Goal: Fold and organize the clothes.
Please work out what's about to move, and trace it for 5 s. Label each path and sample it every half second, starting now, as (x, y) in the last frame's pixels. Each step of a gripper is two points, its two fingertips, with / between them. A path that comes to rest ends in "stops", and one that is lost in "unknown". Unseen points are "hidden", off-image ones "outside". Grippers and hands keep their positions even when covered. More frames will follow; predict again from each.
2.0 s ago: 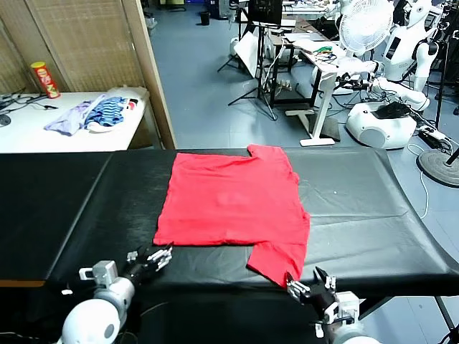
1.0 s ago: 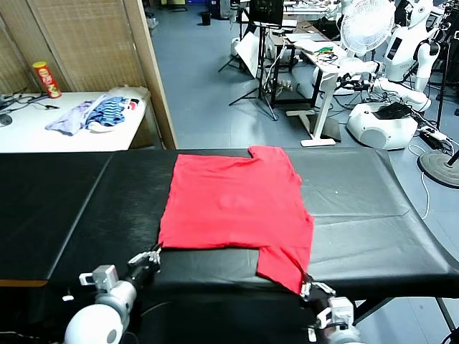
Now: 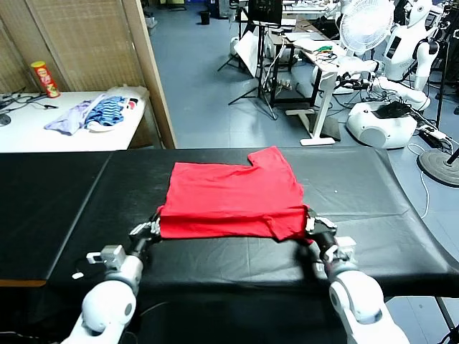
red T-shirt: (236, 199) (236, 199) (236, 199) (234, 210) (232, 222) (232, 224) (232, 224) (232, 224) (231, 224) (231, 229) (231, 234)
robot's left gripper: (160, 212)/(163, 212) (147, 222)/(169, 222) (156, 236)/(170, 234) (149, 243)/(151, 244) (134, 268)/(151, 269) (133, 218)/(161, 217) (154, 186)/(177, 184) (158, 186)/(177, 185) (169, 182)/(171, 182) (161, 180)/(163, 180) (149, 209)/(151, 209)
robot's right gripper: (304, 205)/(298, 206) (318, 228)/(293, 233) (307, 237)/(304, 237) (318, 254)/(316, 254) (341, 250)/(312, 255) (330, 191)/(303, 194) (300, 169)/(278, 172) (288, 174)/(275, 175) (282, 166)/(281, 167) (293, 181)/(291, 181) (304, 211)/(302, 212)

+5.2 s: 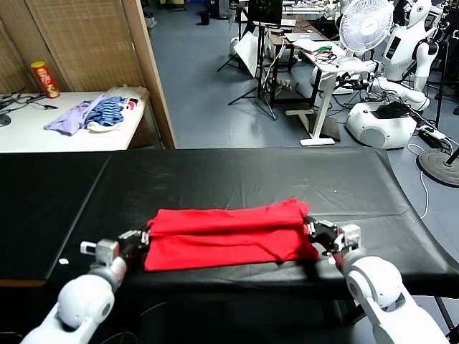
red T-shirt: (231, 236) (230, 238) (228, 238) (224, 235) (221, 234) (222, 234) (210, 233) (177, 231) (192, 229) (200, 229) (201, 230)
robot's left gripper: (152, 224)/(154, 225) (140, 231)/(158, 234) (146, 219)/(170, 218) (154, 218)/(157, 218) (149, 215)/(161, 215) (137, 230)/(162, 227) (152, 235)/(157, 235) (98, 219)/(101, 220) (177, 220)/(179, 219) (214, 212)/(216, 211) (202, 210)/(223, 203)
robot's right gripper: (305, 218)/(303, 219) (329, 202)/(304, 205) (302, 199)/(282, 202) (293, 203)/(291, 204) (301, 203)/(283, 205) (309, 202)/(282, 205) (311, 201)/(284, 204) (316, 204)/(288, 206) (322, 209)/(293, 211) (315, 209)/(287, 211) (277, 204)/(251, 210)

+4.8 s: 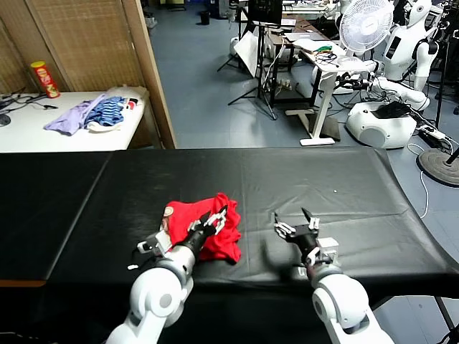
red T-shirt: (201, 229) (202, 230) (202, 229) (202, 229) (193, 229) (160, 223) (136, 213) (164, 213) (185, 219) (207, 225) (214, 226)
robot's left gripper: (213, 213)/(226, 209) (170, 215)/(195, 211) (159, 225)/(182, 218) (162, 231)/(178, 219) (168, 229)/(172, 226) (136, 222)/(139, 222) (100, 191)/(103, 192) (197, 211)/(199, 211) (219, 204)/(244, 209) (190, 202)/(218, 206) (168, 216)/(197, 219)
robot's right gripper: (298, 207)/(271, 211) (243, 203)/(218, 213) (248, 203)/(224, 213) (262, 195)/(235, 201) (274, 198)/(246, 202) (296, 208)/(267, 212) (299, 209)/(270, 213) (295, 220)/(267, 225) (267, 231)/(241, 234) (243, 223)/(236, 224) (262, 204)/(249, 209)

